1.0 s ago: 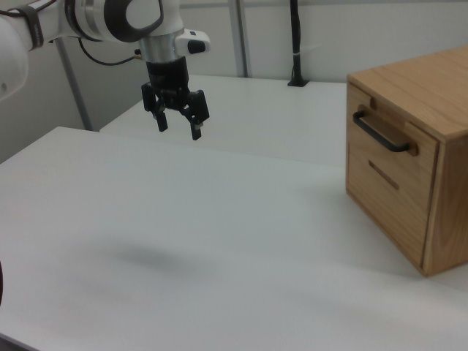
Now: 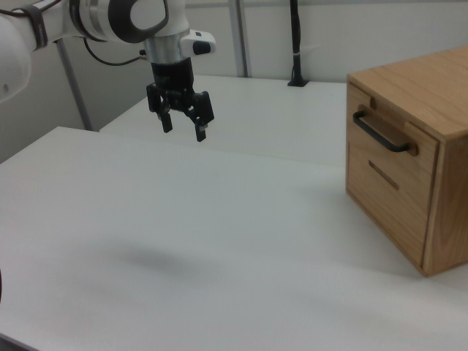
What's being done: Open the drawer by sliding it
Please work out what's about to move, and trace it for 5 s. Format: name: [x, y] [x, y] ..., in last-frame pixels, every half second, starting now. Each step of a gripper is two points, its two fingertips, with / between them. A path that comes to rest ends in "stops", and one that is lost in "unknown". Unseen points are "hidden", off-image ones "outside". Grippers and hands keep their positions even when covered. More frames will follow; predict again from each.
wooden drawer with black handle: [418, 137] [418, 137] [418, 137] [418, 137] [418, 137] [418, 137] [414, 139] [401, 143] [387, 147] [368, 154] [347, 161]
gripper: [201, 141]/[171, 133] [209, 140]/[175, 136] [246, 114]/[208, 125] [331, 101]/[297, 129] [360, 116]/[336, 142] [378, 119]/[363, 143] [377, 128]/[371, 140] [374, 130]/[370, 137] [342, 139]/[338, 146] [300, 152]/[295, 158] [256, 167]/[250, 172]

